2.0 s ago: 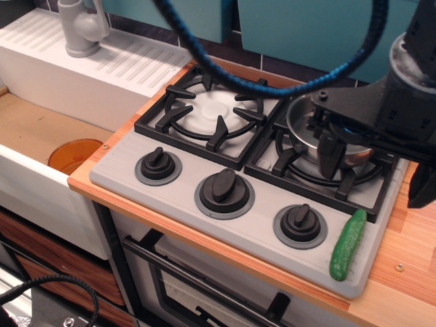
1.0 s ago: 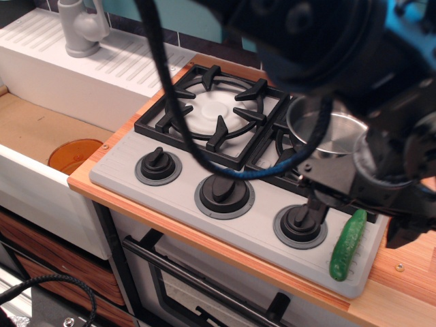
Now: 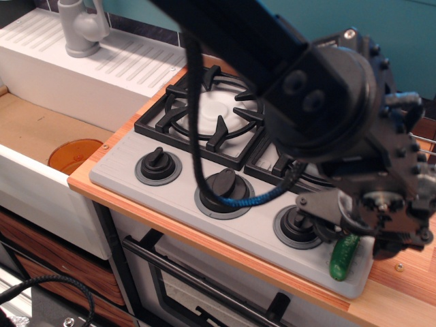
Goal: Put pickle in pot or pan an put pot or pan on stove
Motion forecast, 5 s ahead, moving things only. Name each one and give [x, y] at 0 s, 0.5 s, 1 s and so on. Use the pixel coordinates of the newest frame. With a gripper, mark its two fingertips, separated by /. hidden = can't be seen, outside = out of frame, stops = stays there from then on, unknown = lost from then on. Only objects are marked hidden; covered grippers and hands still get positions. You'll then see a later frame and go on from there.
green pickle: [348, 245] [349, 256] [365, 239] [383, 180] [401, 120] [384, 108] [367, 95] [344, 106] [320, 131] stops
black robot gripper: [322, 240]/[377, 258] [332, 253]/[364, 264] [347, 235]/[379, 246] [365, 180]/[398, 189] [382, 125]/[416, 133] [368, 113]/[398, 120] [352, 98]/[380, 106] [333, 100]/[372, 111] [315, 110]/[373, 128] [328, 86]/[390, 107] [321, 77]/[380, 100]

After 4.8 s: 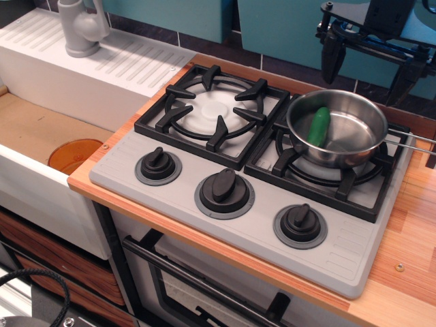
green pickle: [318, 131] [318, 131] [318, 130] [317, 130] [317, 130] [317, 130] [319, 131] [334, 131] [358, 127] [320, 84] [280, 72]
steel pot with wire handle: [337, 129] [337, 129] [337, 129] [337, 129] [337, 129] [337, 129] [339, 132] [343, 127] [348, 114] [308, 71] [267, 62]
black robot gripper: [328, 84]/[389, 106] [310, 67]/[367, 90] [292, 51]/[344, 73] [272, 68]/[320, 91] [253, 100]/[300, 122] [259, 115]/[297, 131] [276, 124]/[296, 133] [288, 114]/[301, 119] [298, 93]/[309, 97] [258, 53]/[268, 57] [222, 47]/[231, 50]

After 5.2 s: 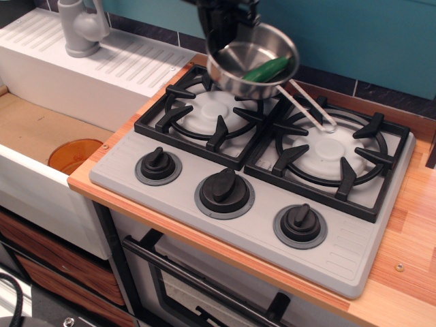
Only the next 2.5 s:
green pickle: [266, 71] [234, 77] [220, 82] [217, 85] [221, 87] [221, 87]
steel pot with wire handle: [253, 61] [222, 68] [207, 76] [206, 81] stops
black robot gripper: [209, 47]/[219, 50] [181, 55]/[191, 58] [168, 65]/[177, 69] [166, 66]/[192, 77] [178, 40]/[217, 56] [185, 11]/[226, 27]

